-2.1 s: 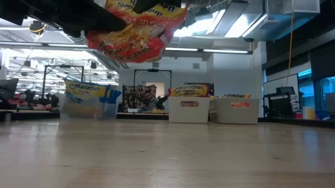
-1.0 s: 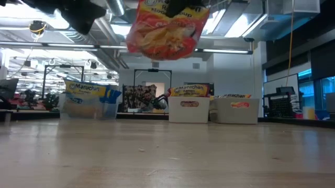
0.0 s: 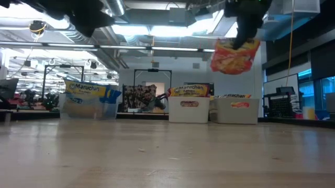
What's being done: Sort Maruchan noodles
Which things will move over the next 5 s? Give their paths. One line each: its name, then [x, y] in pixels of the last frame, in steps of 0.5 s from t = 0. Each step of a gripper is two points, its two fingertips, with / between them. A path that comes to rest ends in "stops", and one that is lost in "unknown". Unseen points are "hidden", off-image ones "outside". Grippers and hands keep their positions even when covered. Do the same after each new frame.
red and yellow ramen packet: [234, 56] [236, 77] [235, 93] [234, 104] [236, 107] stops
robot's left gripper: [113, 21]/[102, 7] [125, 33]/[119, 23] [125, 33]/[120, 24] [125, 34]/[119, 24] [125, 34]/[119, 24] [125, 33]/[120, 23] [120, 26]/[111, 13] [59, 38]/[25, 11] outside outside outside
robot's right gripper: [234, 50]/[234, 51] [237, 71]/[237, 72] [235, 92]/[235, 92] [234, 102]/[234, 102] [235, 103]/[235, 102] [234, 90]/[235, 88] [207, 49]/[206, 56] outside outside outside outside

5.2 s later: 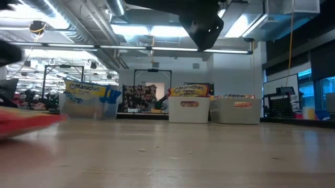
red and yellow ramen packet: [5, 122] [26, 125] [46, 128] [48, 128] [55, 126] [56, 126] [50, 125] [42, 123] [40, 120] [52, 118] [96, 107]
robot's left gripper: outside [56, 97]/[20, 99] outside outside [5, 113]/outside [9, 118]/outside [10, 117]/outside [10, 117]/outside [11, 115]/outside outside outside
robot's right gripper: outside outside outside/[106, 36] [114, 72]/[132, 104] [86, 93]/[108, 127] [61, 94]/[85, 133] [48, 94]/[77, 136] [46, 100]/[70, 132] [49, 107]/[60, 121] [52, 98]/[59, 108] [103, 68]/[108, 75]

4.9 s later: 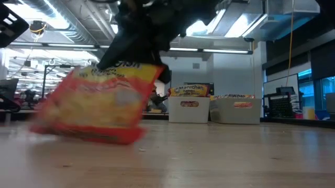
red and yellow ramen packet: [99, 101] [81, 128] [80, 130] [81, 129] [83, 130] [87, 130] [96, 130] [104, 116] [111, 98] [161, 52] [207, 55]
robot's left gripper: outside outside [41, 59]/outside [58, 149]/[5, 157] [49, 147]/outside [70, 129]/[29, 132] [71, 151]/[31, 164] [81, 150]/[50, 162] [49, 129]/outside outside [57, 50]/[21, 34]
robot's right gripper: [99, 70]/[104, 78] [106, 74]/[112, 83] [112, 89]/[126, 108] [114, 102]/[124, 120] [114, 97]/[127, 122] [109, 107]/[123, 137] [107, 102]/[120, 135] [94, 98]/[109, 134] [99, 86]/[104, 100] [157, 43]/[158, 56] [201, 50]/[199, 58]

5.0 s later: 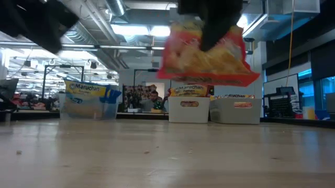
red and yellow ramen packet: [207, 55] [236, 63] [241, 64] [243, 78] [246, 86] [250, 91] [249, 98] stops
gray plastic bin: [236, 111] [236, 111] [236, 111] [237, 111] [241, 111] [243, 111] [247, 111] stops
robot's left gripper: [57, 50]/[21, 34] [99, 67]/[84, 62] [103, 56]/[90, 50] [107, 54]/[96, 47] [114, 57]/[107, 50] [116, 58]/[110, 51] [116, 58]/[110, 52] [116, 58]/[110, 52] [116, 58]/[110, 52] [116, 58]/[110, 52] [121, 54]/[116, 46]
robot's right gripper: [201, 50]/[199, 58] [233, 61]/[233, 65] [238, 65]/[239, 65] [237, 85]/[236, 86] [245, 90]/[243, 92] [249, 92]/[247, 94] [249, 103]/[247, 104] [248, 105]/[247, 106] [249, 109]/[248, 110] [250, 100]/[249, 102] [247, 70]/[247, 77]

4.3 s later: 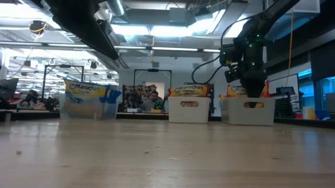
robot's left gripper: [116, 58]/[110, 52] [117, 57]/[110, 51] [127, 49]/[120, 42] [119, 43]/[119, 43] [114, 33]/[113, 32] [104, 37]/[103, 36] [97, 42]/[96, 41] [90, 36]/[90, 35] [89, 46]/[89, 45] stops
robot's right gripper: [251, 109]/[250, 110] [249, 85]/[248, 89] [240, 43]/[236, 56] [246, 22]/[243, 26] [251, 16]/[249, 19] [256, 17]/[254, 20] [263, 21]/[260, 24] [264, 48]/[263, 50] [276, 46]/[273, 49] stops

